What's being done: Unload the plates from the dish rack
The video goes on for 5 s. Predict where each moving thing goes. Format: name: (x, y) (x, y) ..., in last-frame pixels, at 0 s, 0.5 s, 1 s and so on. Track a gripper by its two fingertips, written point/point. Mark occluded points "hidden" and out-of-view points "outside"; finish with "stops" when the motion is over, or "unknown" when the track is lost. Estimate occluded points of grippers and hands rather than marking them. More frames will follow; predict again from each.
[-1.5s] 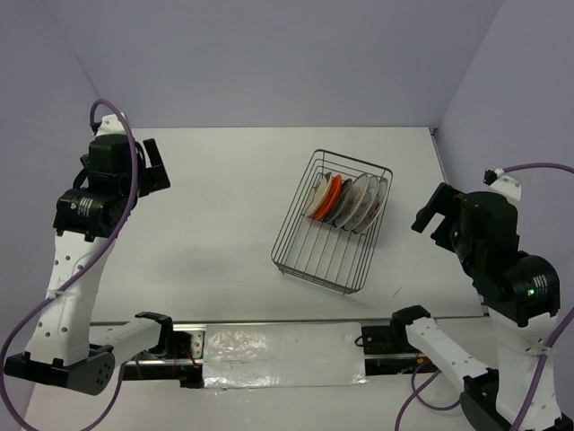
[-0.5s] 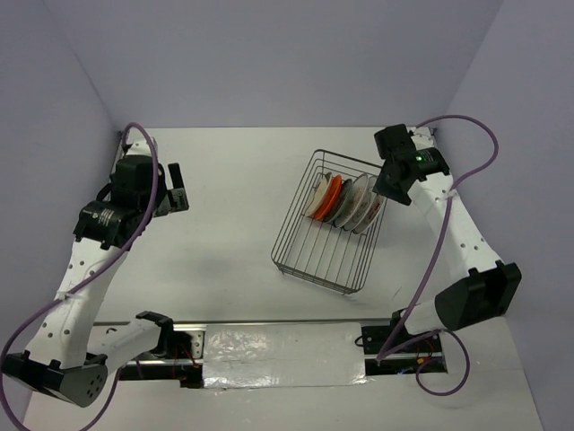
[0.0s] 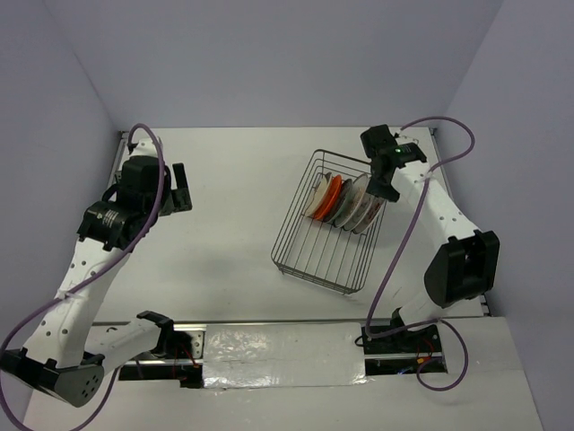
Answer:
white plate with red characters: (370, 206) (387, 182) (403, 158) (376, 142) (308, 143) (242, 146) (216, 172) stops
white plate with dark green rim: (361, 203) (361, 203) (361, 203) (361, 203) (361, 203) (361, 203) (361, 203) (361, 203) (361, 203) (342, 189) (321, 174)
robot's left gripper: (146, 200)/(184, 194) (149, 200)/(187, 195) (153, 189)/(190, 184) (224, 161)/(248, 160) (247, 161)/(263, 162) (220, 155)/(220, 154) (198, 181)/(203, 175) (173, 210)/(195, 192) (168, 195)/(196, 179) (165, 206)/(194, 192) (196, 167)/(220, 155)
robot's right gripper: (379, 195)/(391, 199) (384, 200)/(386, 200) (415, 157)/(417, 158) (369, 155)/(371, 156) (316, 158)/(317, 158) (321, 153)/(349, 163) (367, 164)/(402, 176) (369, 189)/(388, 193) (371, 197)/(380, 199) (382, 190)/(383, 191) (424, 135)/(426, 136)

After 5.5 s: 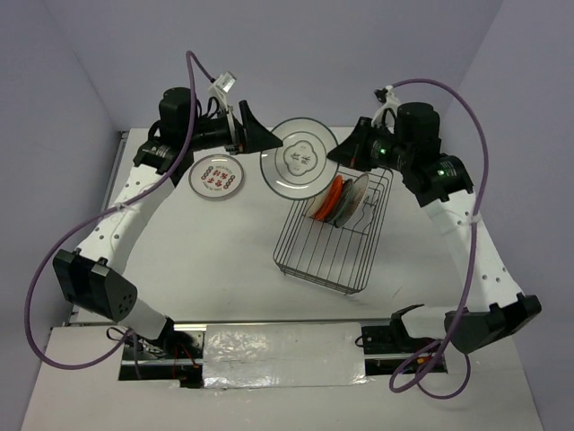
white plate with dark green rim: (300, 158) (282, 154) (209, 168) (214, 174) (216, 174) (216, 174) (216, 174) (216, 174) (216, 174) hidden hidden
white plate with orange sunburst: (351, 200) (351, 200) (351, 200) (351, 200) (352, 200) (356, 193) (365, 142) (283, 154) (233, 154) (212, 163) (215, 168)
robot's left gripper: (266, 143)/(281, 142) (256, 139)/(256, 139) (186, 166)/(186, 166) (180, 187)/(200, 169) (159, 179)/(186, 163) (162, 191)/(191, 178) (199, 151)/(220, 137) (256, 136)/(269, 130) (236, 134)/(236, 133) (190, 162)/(194, 158) (174, 187)/(197, 171)
robot's right gripper: (329, 153)/(330, 153) (312, 144)/(334, 153) (358, 157)/(390, 168) (351, 183)/(385, 189) (364, 185)/(377, 188) (371, 187)/(371, 187) (399, 134)/(399, 134) (319, 146)/(319, 146) (319, 146)/(345, 158) (353, 176)/(384, 186) (343, 183)/(373, 189)

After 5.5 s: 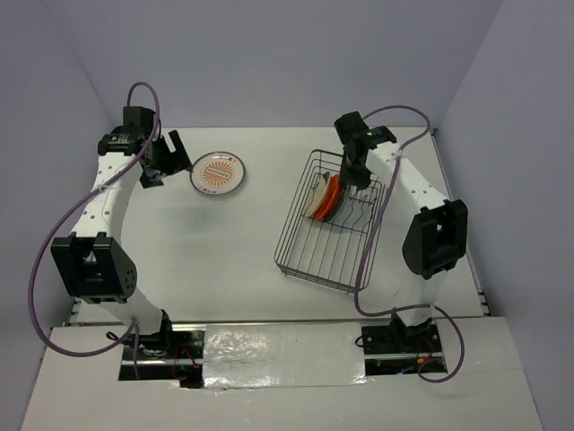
blue-green patterned plate: (336, 199) (342, 194) (358, 150) (292, 161) (260, 185) (224, 238) (221, 242) stops
orange plate: (327, 198) (327, 198) (324, 196) (324, 196) (324, 196) (324, 196) (325, 196) (335, 187) (337, 156) (278, 172) (231, 213)
robot's left gripper: (163, 184)/(191, 170) (166, 187)/(195, 175) (230, 142)/(252, 134) (278, 138)/(284, 136) (216, 195)/(216, 194) (193, 235)/(219, 224) (183, 234)/(211, 223) (176, 210)/(206, 200) (202, 173)/(228, 165) (257, 160)/(274, 159) (219, 198)/(220, 197)
robot's right gripper: (347, 187)/(357, 189) (355, 185)/(357, 186) (379, 144)/(382, 144) (315, 149)/(316, 149) (327, 157)/(357, 168) (339, 185)/(355, 189) (334, 184)/(348, 187) (343, 183)/(346, 183) (367, 146)/(370, 146) (300, 157)/(302, 157) (312, 161)/(342, 170)

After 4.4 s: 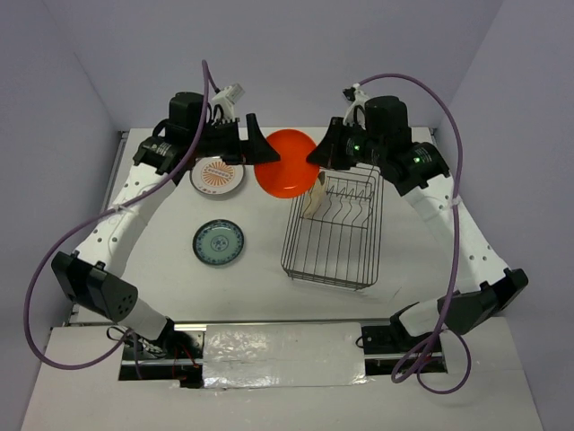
orange plate: (287, 163) (240, 205) (218, 234) (218, 242) (218, 242) (218, 242) (218, 242) (218, 242) (218, 242) hidden hidden
cream plate with dark patch: (315, 195) (315, 195) (315, 195) (315, 195) (321, 192) (333, 162) (269, 166) (239, 188) (217, 240) stops
robot's left gripper: (257, 157)/(278, 156) (237, 176)/(237, 176) (193, 236)/(207, 230) (171, 236)/(201, 225) (165, 223)/(197, 214) (203, 163)/(228, 157) (235, 162)/(252, 160) (207, 193)/(207, 192) (184, 247)/(206, 234) (153, 206)/(185, 195) (136, 179)/(173, 169)
robot's right gripper: (308, 157)/(310, 157) (302, 158)/(331, 166) (322, 180)/(354, 186) (321, 187)/(347, 189) (333, 187)/(335, 187) (351, 155)/(353, 155) (292, 159)/(294, 159) (300, 160)/(329, 168) (321, 180)/(353, 185) (347, 182)/(381, 187) (426, 195)/(468, 207)

